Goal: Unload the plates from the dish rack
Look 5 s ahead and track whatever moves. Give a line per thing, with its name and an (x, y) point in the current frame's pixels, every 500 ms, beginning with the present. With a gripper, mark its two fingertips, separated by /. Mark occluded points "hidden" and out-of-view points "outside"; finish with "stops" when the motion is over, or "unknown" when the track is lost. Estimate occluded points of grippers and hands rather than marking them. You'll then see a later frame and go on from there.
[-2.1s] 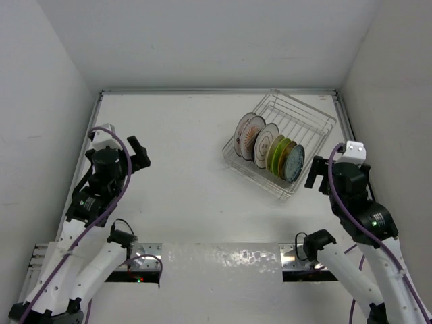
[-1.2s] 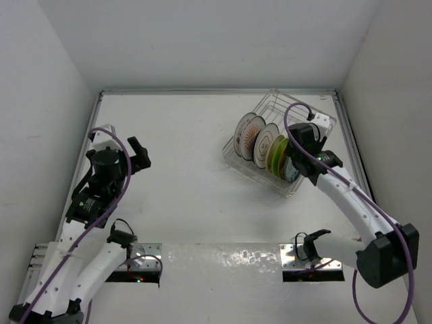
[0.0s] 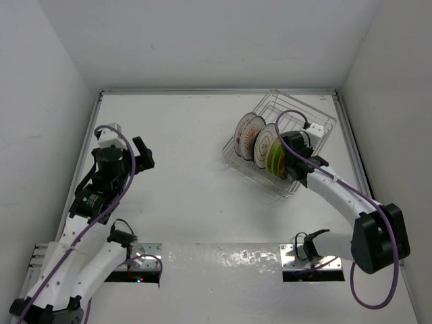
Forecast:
blue patterned plate: (294, 164) (296, 162) (298, 134) hidden hidden (199, 161) (198, 157) (191, 153) (187, 141) (188, 133) (189, 133)
robot's left gripper: (122, 157)/(147, 150) (122, 157)/(147, 150) (128, 152)/(152, 145) (162, 130)/(174, 121) (182, 152)/(190, 141) (178, 155)/(189, 145) (183, 150)/(185, 148) (176, 147)/(176, 147) (169, 146)/(169, 146) (165, 139)/(177, 128) (152, 140)/(166, 126)
robot's right gripper: (295, 154)/(297, 155) (296, 150)/(296, 150) (293, 117)/(293, 117) (224, 157)/(224, 157) (201, 177)/(201, 177) (194, 175)/(194, 175) (190, 170)/(191, 170) (197, 180)/(208, 156) (254, 143)/(281, 139) (281, 143)/(306, 148) (287, 143)/(297, 147)

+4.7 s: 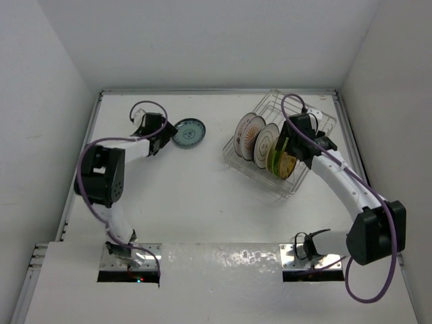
yellow plate with brown rim: (288, 160) (288, 160) (288, 160) (283, 154) (268, 137) (229, 156) (200, 170) (188, 156) (186, 132) (189, 130) (192, 132)
robot's left gripper: (159, 144)/(172, 131) (150, 146)/(165, 133) (147, 153)/(163, 142) (147, 153)/(163, 142) (156, 141)/(171, 132) (173, 151)/(183, 142) (179, 160)/(183, 157) (171, 150)/(171, 150) (167, 124)/(168, 124) (169, 130)/(179, 122) (157, 135)/(173, 123)
robot's right gripper: (284, 145)/(305, 151) (286, 143)/(294, 147) (288, 148)/(289, 148) (292, 145)/(293, 146) (286, 121)/(286, 121) (213, 179)/(213, 179) (192, 181)/(192, 181) (199, 188)/(211, 163) (244, 164)/(273, 155) (259, 165)/(289, 159) (271, 134)/(296, 139)

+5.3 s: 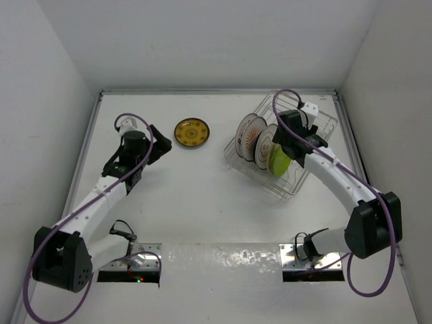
lime green plate: (283, 158) (283, 158) (283, 158) (285, 152) hidden (213, 161) (198, 153) (190, 147) (190, 133) (192, 127) (194, 130)
robot's left gripper: (150, 152)/(168, 141) (152, 155)/(170, 145) (154, 156)/(172, 146) (154, 154)/(172, 145) (169, 149)/(182, 140) (173, 153)/(182, 144) (180, 157)/(181, 157) (171, 147)/(171, 147) (177, 132)/(177, 132) (173, 129)/(184, 122) (166, 144)/(182, 134)
robot's right gripper: (283, 135)/(299, 142) (280, 137)/(291, 142) (283, 144)/(285, 145) (289, 138)/(289, 138) (239, 106)/(239, 106) (203, 176)/(203, 176) (185, 169)/(185, 169) (199, 173)/(214, 151) (249, 149)/(276, 139) (256, 150)/(283, 143) (269, 140)/(293, 146)

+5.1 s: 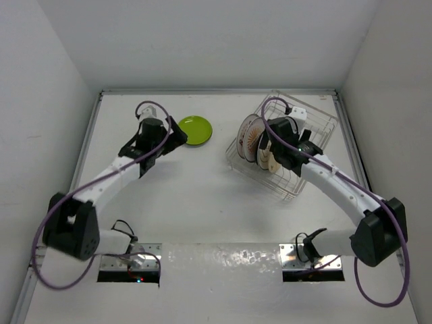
beige plate: (278, 154) (278, 154) (280, 152) (283, 140) (270, 133) (222, 159) (195, 163) (193, 139) (194, 128) stops
robot's left gripper: (167, 144)/(184, 135) (155, 151)/(174, 143) (154, 155)/(173, 148) (153, 156)/(172, 148) (160, 155)/(174, 147) (175, 160)/(184, 153) (180, 158)/(180, 157) (180, 127)/(180, 127) (177, 121)/(183, 116) (166, 129)/(182, 116) (168, 161)/(188, 153)
robot's right gripper: (270, 140)/(293, 146) (279, 138)/(290, 144) (284, 143)/(285, 144) (290, 130)/(290, 130) (240, 144)/(240, 144) (203, 183)/(203, 182) (187, 195)/(190, 170) (232, 161)/(260, 148) (255, 167)/(283, 160) (251, 149)/(276, 152) (269, 124)/(283, 131)

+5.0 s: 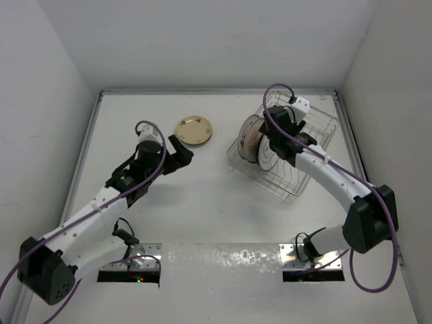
white plate with dark rings: (270, 148) (270, 148) (273, 143) (255, 150) (220, 168) (208, 179) (203, 188) stops
robot's left gripper: (170, 159)/(190, 152) (153, 168)/(173, 161) (154, 170)/(175, 164) (157, 165)/(177, 158) (140, 153)/(156, 141) (101, 156)/(122, 139) (106, 164)/(129, 149) (120, 162)/(144, 151) (129, 160)/(154, 152) stops
robot's right gripper: (269, 124)/(284, 132) (268, 128)/(271, 129) (276, 129)/(276, 129) (280, 106)/(280, 106) (214, 175)/(214, 175) (197, 197)/(197, 197) (183, 199)/(193, 176) (243, 118)/(263, 124) (252, 120)/(263, 126) (251, 124)/(254, 125) (256, 124)/(256, 124)

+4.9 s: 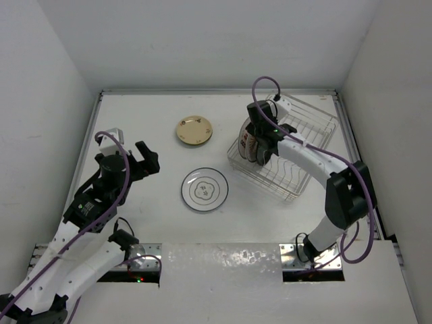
white plate with orange sunburst: (257, 140) (261, 130) (234, 110) hidden (203, 169) (202, 177) (201, 185) (201, 190) stops
robot's left gripper: (130, 160)/(155, 153) (129, 160)/(154, 153) (137, 152)/(156, 141) (165, 156)/(175, 144) (181, 170)/(189, 163) (180, 175)/(180, 175) (184, 182)/(187, 180) (176, 185)/(194, 176) (176, 187)/(195, 180) (164, 169)/(184, 163) (149, 164)/(171, 159)
robot's right gripper: (254, 124)/(254, 124) (261, 113)/(261, 113) (234, 98)/(234, 98) (208, 175)/(208, 175) (194, 179)/(194, 179) (197, 189)/(210, 161) (223, 157)/(249, 141) (228, 128)/(254, 126) (224, 122)/(247, 127) (237, 120)/(245, 122) (245, 121)/(245, 121)

